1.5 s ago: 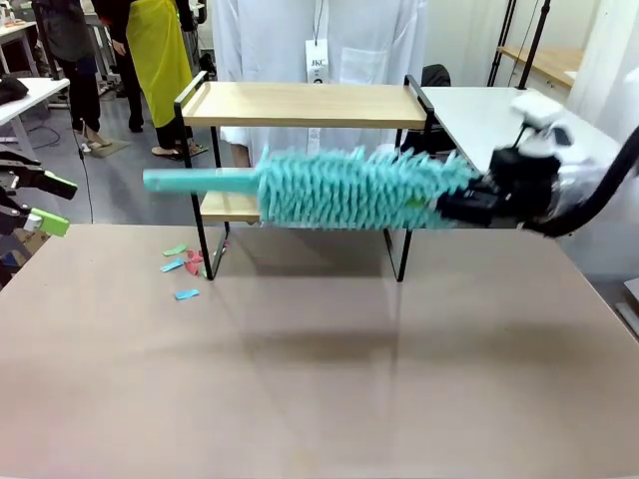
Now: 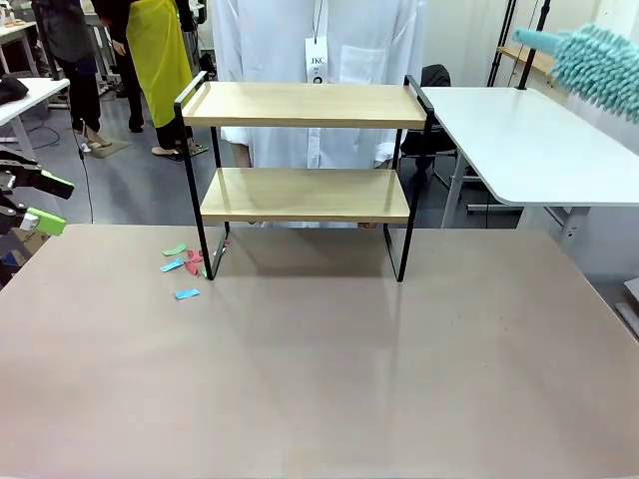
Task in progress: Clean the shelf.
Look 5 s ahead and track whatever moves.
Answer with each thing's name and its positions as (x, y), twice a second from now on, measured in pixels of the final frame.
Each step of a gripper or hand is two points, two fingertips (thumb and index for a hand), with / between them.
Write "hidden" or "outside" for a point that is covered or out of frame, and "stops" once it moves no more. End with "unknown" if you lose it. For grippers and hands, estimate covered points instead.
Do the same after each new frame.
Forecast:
teal microfiber duster: (595, 68) (576, 137) (561, 168) (560, 172) (561, 172) (561, 172) (561, 170) (561, 166) (563, 166) stops
hand on the left: (256, 203)/(253, 223) (256, 203)/(253, 223) (256, 203)/(253, 223) (256, 203)/(253, 223) (255, 203)/(252, 223) (255, 201)/(252, 221) (257, 199)/(254, 219) (259, 197)/(256, 217) (264, 197)/(261, 217) stops
hand on the right: (368, 207)/(366, 227) (368, 207)/(366, 227) (368, 207)/(366, 227) (368, 207)/(366, 227) (467, 171)/(451, 199) (513, 144)/(489, 175) (529, 129)/(501, 161) (530, 125)/(500, 157) (532, 125)/(502, 157) (535, 130)/(504, 162) (526, 134)/(500, 164)
robot's right gripper: outside (620, 155)/(613, 154) (587, 183)/(581, 182) (592, 183)/(586, 182) (592, 183)/(585, 182) (592, 183)/(585, 181) (597, 184)/(584, 182) (607, 180)/(582, 176) outside outside outside

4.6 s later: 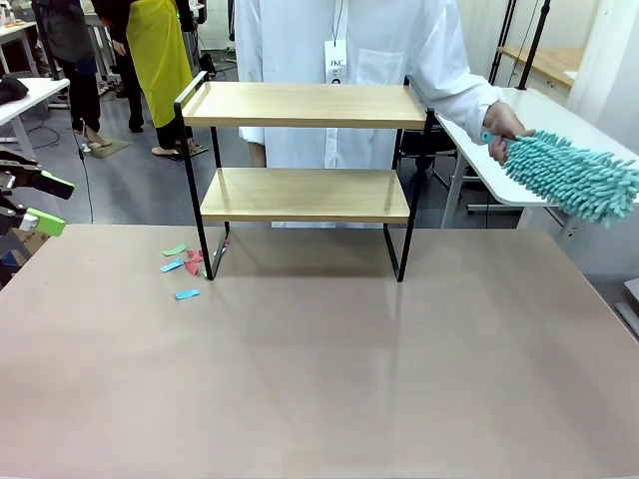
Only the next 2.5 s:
hand on the left: (270, 199)/(267, 219) (265, 200)/(261, 221) (261, 202)/(256, 223) (257, 202)/(252, 223) (253, 202)/(249, 223) (251, 203)/(247, 223)
hand on the right: (535, 131)/(504, 163) (523, 134)/(499, 165) (516, 137)/(496, 166) outside outside outside

